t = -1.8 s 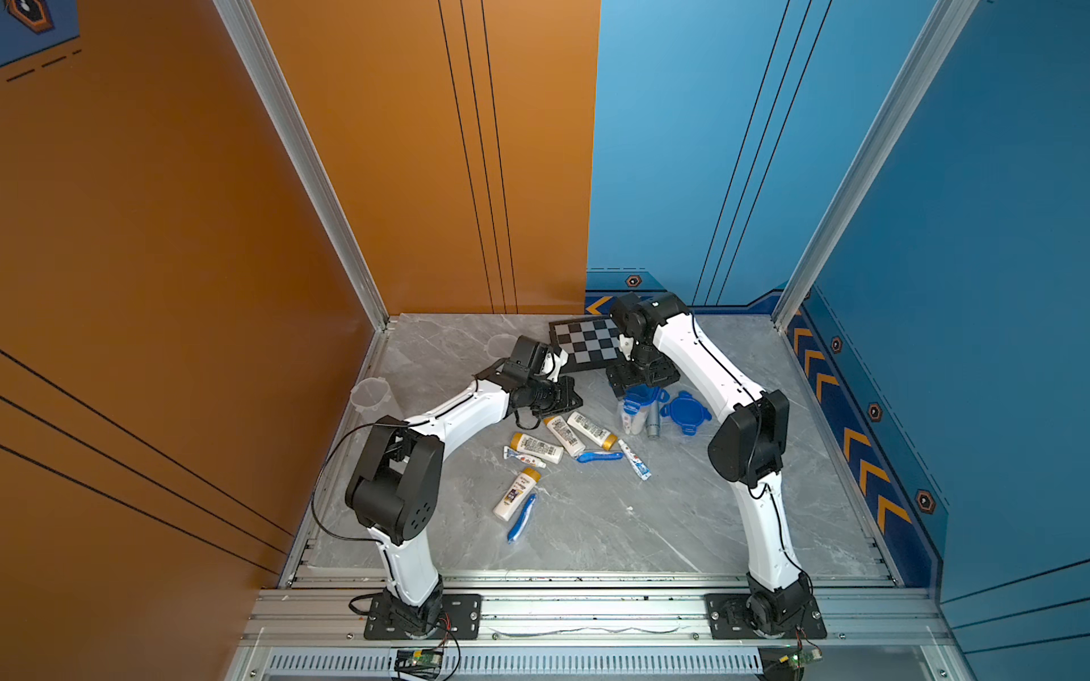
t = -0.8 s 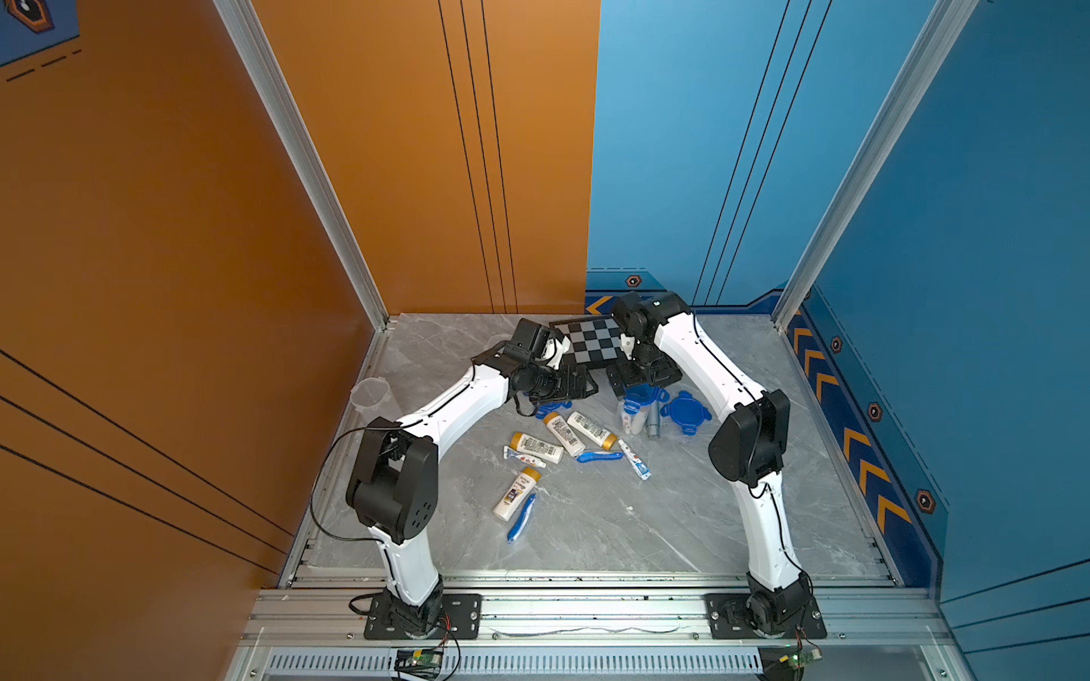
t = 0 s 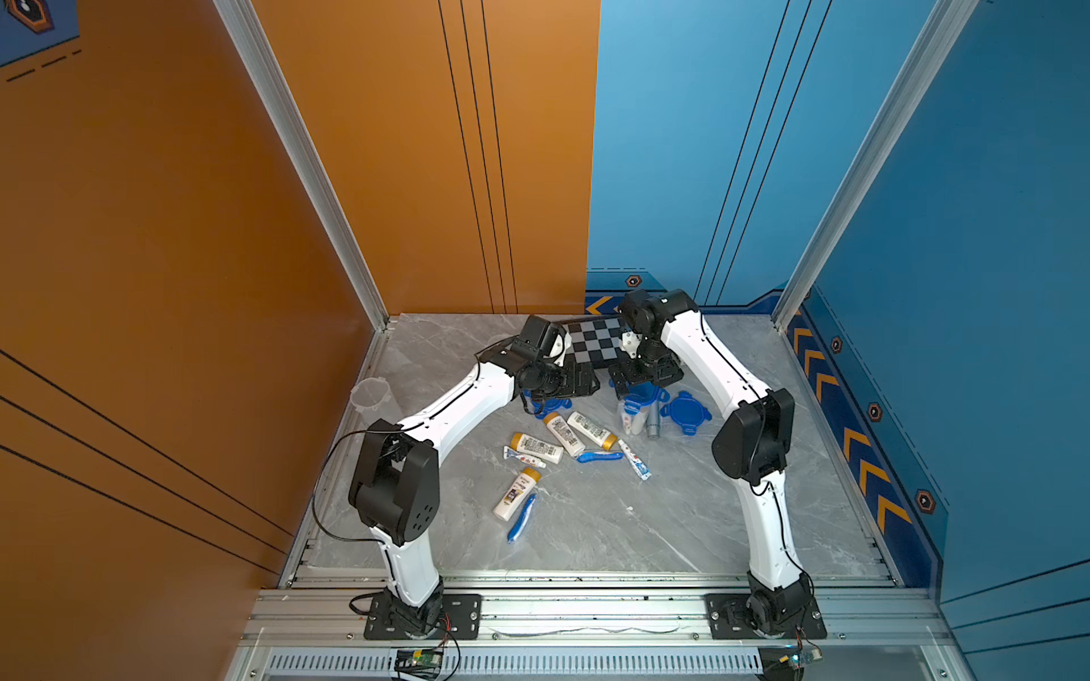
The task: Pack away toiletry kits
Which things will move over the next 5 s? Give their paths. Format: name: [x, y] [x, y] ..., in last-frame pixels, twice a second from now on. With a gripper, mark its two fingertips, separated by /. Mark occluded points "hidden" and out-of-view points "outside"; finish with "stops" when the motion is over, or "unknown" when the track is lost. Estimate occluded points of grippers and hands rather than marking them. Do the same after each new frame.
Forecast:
robot's left gripper: [563, 390]/[599, 386] [563, 378]/[599, 375] [567, 367]/[603, 366] [594, 364]/[630, 374] [593, 365]/[629, 379] [593, 369]/[628, 383] [592, 369]/[628, 384] [605, 371]/[629, 380] [610, 373]/[631, 381] [613, 381]/[632, 386] [615, 385]/[633, 386]
robot's right gripper: [620, 398]/[659, 387] [620, 395]/[659, 386] [628, 383]/[670, 376] [662, 400]/[706, 410] [649, 393]/[685, 406] [652, 389]/[684, 401] [654, 385]/[685, 395] [650, 381]/[677, 385] [648, 395]/[669, 400] [645, 393]/[665, 399] [637, 388]/[655, 396]

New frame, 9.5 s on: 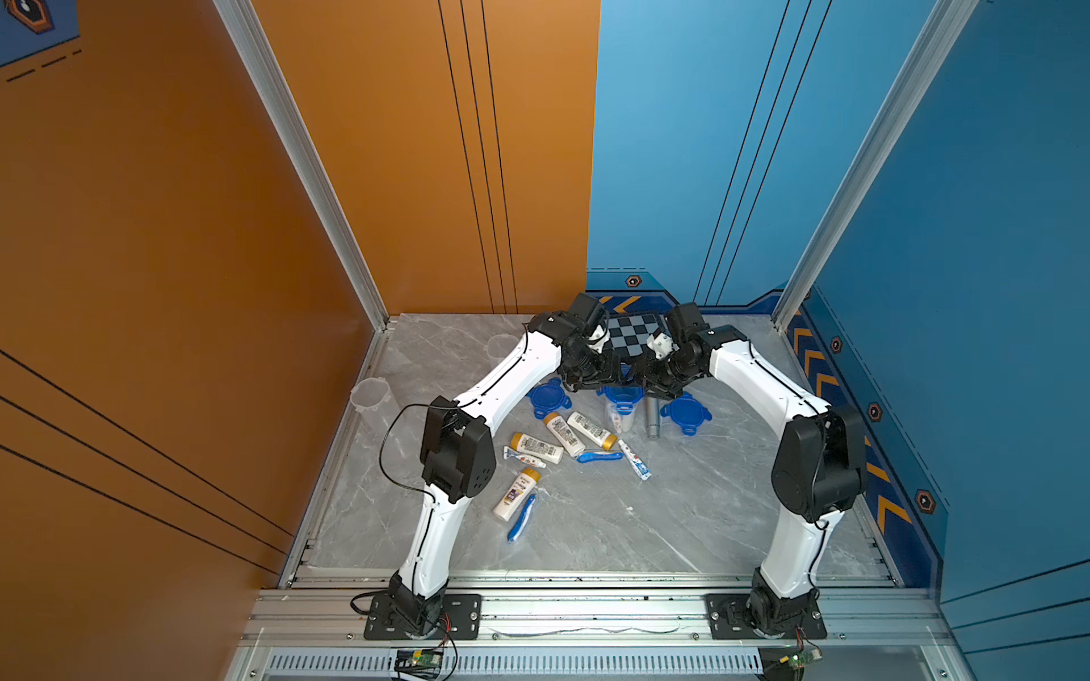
robot's left gripper: [603, 386]/[624, 383] [601, 393]/[623, 389] [609, 399]/[628, 392] [597, 398]/[619, 389] [595, 355]/[595, 355] [606, 377]/[607, 377] [605, 391]/[605, 391] [599, 397]/[599, 397] [603, 352]/[614, 353] [606, 367]/[615, 367] [607, 367]/[616, 367]
robot's right gripper: [622, 386]/[641, 395] [622, 385]/[641, 394] [622, 384]/[641, 393] [623, 384]/[646, 394] [641, 388]/[662, 396] [644, 407]/[662, 415] [640, 397]/[657, 406] [639, 382]/[655, 391] [648, 387]/[667, 394] [626, 394]/[644, 400] [634, 400]/[653, 402]

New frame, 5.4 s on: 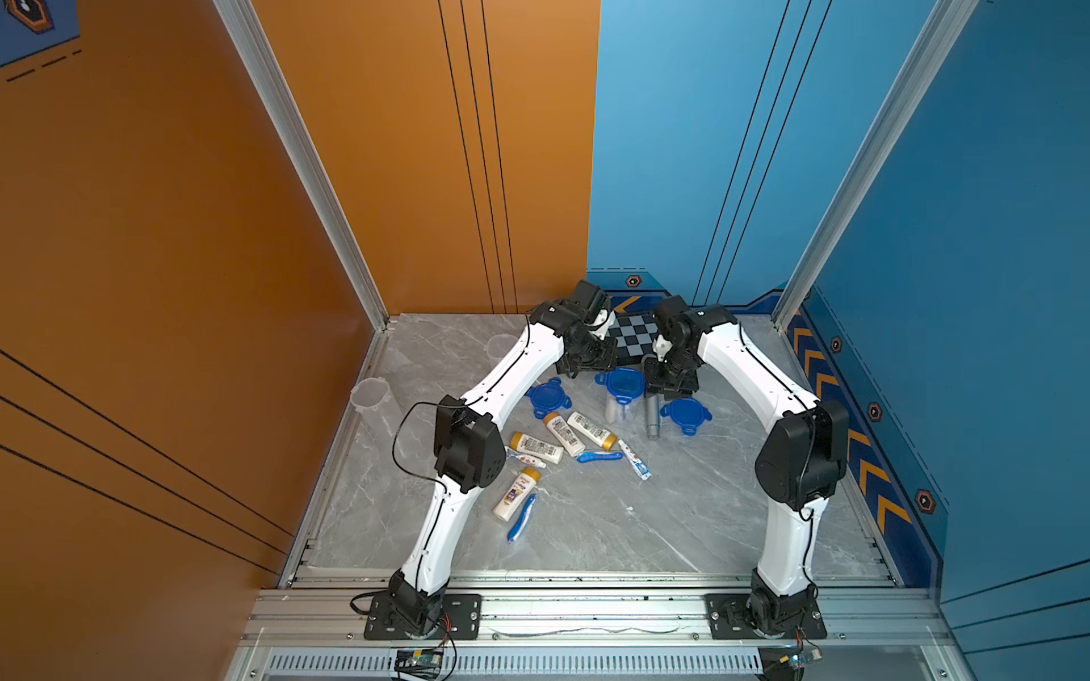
robot's left gripper: [608, 366]/[616, 367] [603, 376]/[619, 376] [610, 378]/[624, 379] [604, 384]/[617, 385] [605, 385]/[618, 385] [605, 380]/[619, 377] [607, 380]/[621, 376] [607, 380]/[621, 375] [599, 383]/[625, 372] [577, 380]/[612, 372] [537, 397]/[576, 395]
robot's right gripper: [645, 396]/[665, 398] [647, 390]/[667, 393] [641, 381]/[659, 386] [636, 384]/[652, 389] [632, 384]/[648, 390] [628, 384]/[643, 391] [626, 383]/[641, 391] [625, 383]/[640, 390] [622, 381]/[641, 390] [623, 376]/[656, 388] [618, 377]/[657, 378]

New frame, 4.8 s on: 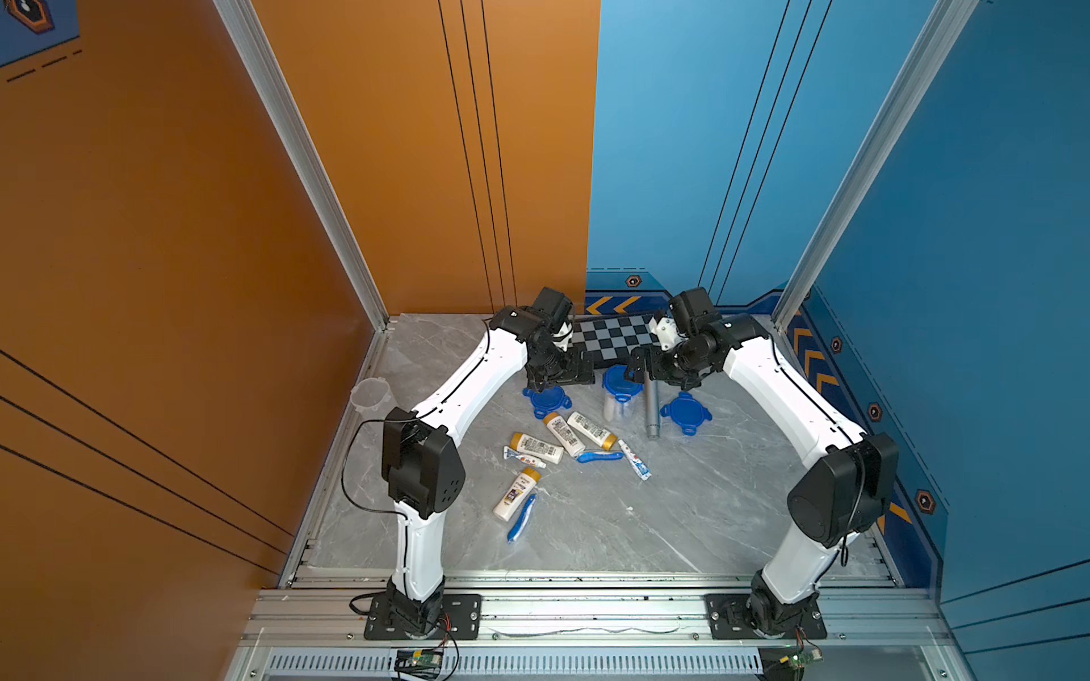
white bottle with orange cap: [536, 448] [536, 448] [536, 448] [536, 448] [536, 448] [538, 447] [541, 444] [545, 441] [539, 430] [529, 417] [514, 386]
robot's left gripper: [556, 384]/[595, 380] [500, 388]/[533, 381] [476, 371]/[504, 363] [464, 419]/[492, 407] [455, 428]/[483, 413] [459, 422]/[487, 406] [465, 424]/[495, 408] [478, 426]/[507, 409] [495, 431]/[524, 408] [519, 415]/[535, 400] [525, 404]/[531, 399]
robot's right gripper: [626, 376]/[664, 380] [595, 356]/[634, 355] [570, 367]/[607, 362] [534, 420]/[560, 404] [528, 457]/[547, 440] [535, 455]/[551, 440] [542, 454]/[554, 442] [547, 455]/[556, 446] [536, 430]/[546, 423] [528, 424]/[538, 418] [524, 424]/[538, 414]

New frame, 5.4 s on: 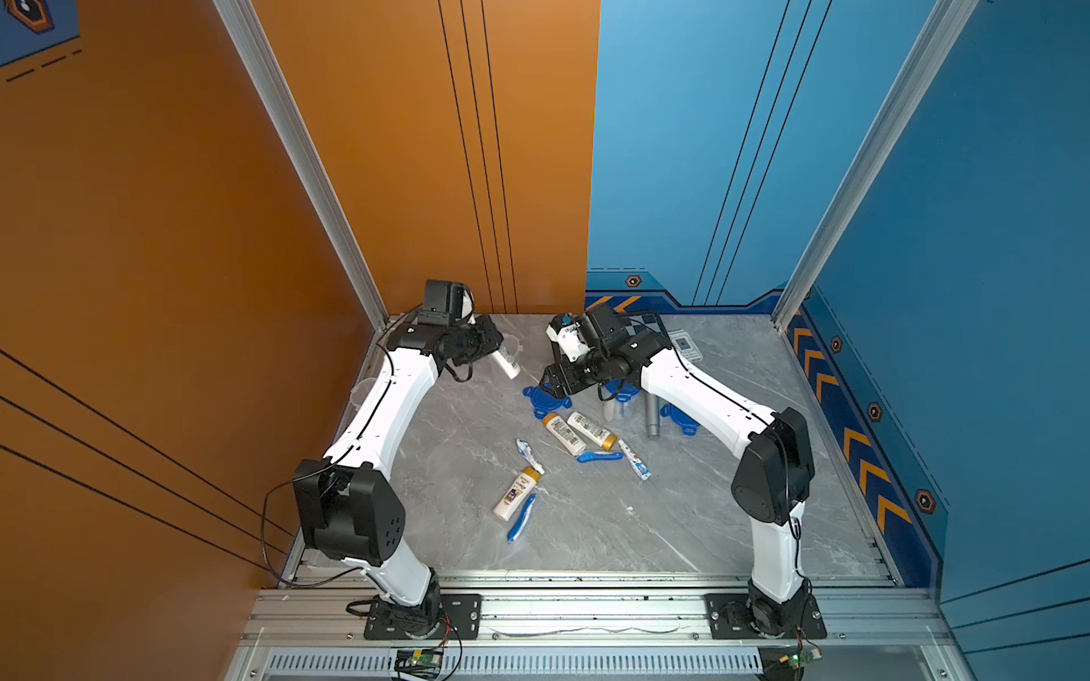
robot's left gripper: [495, 344]/[504, 340] [494, 313]/[504, 312] [497, 321]/[506, 321] [499, 332]/[509, 332] [501, 333]/[514, 333] [491, 332]/[527, 334] [498, 473]/[537, 474] [498, 503]/[530, 506] [499, 505]/[522, 510] [506, 505]/[522, 508] [516, 476]/[531, 478]
robot's right gripper: [540, 388]/[567, 375] [547, 401]/[577, 390] [546, 415]/[576, 403] [546, 431]/[576, 417] [557, 417]/[587, 406] [559, 412]/[590, 401] [568, 418]/[605, 409] [562, 420]/[598, 414] [560, 420]/[596, 415] [565, 412]/[601, 418] [550, 412]/[583, 419]

